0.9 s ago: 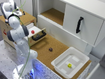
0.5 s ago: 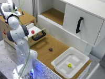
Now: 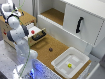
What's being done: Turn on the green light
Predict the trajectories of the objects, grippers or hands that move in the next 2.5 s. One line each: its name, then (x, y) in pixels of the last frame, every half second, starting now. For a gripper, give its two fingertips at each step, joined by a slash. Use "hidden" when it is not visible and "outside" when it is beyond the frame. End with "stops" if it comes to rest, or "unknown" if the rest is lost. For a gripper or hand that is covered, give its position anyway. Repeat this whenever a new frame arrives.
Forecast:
gripper: (14, 20)/(12, 20) (14, 21)/(14, 21) (15, 22)/(15, 22) (14, 21)/(14, 21) (16, 19)/(16, 19) (22, 19)/(16, 19)

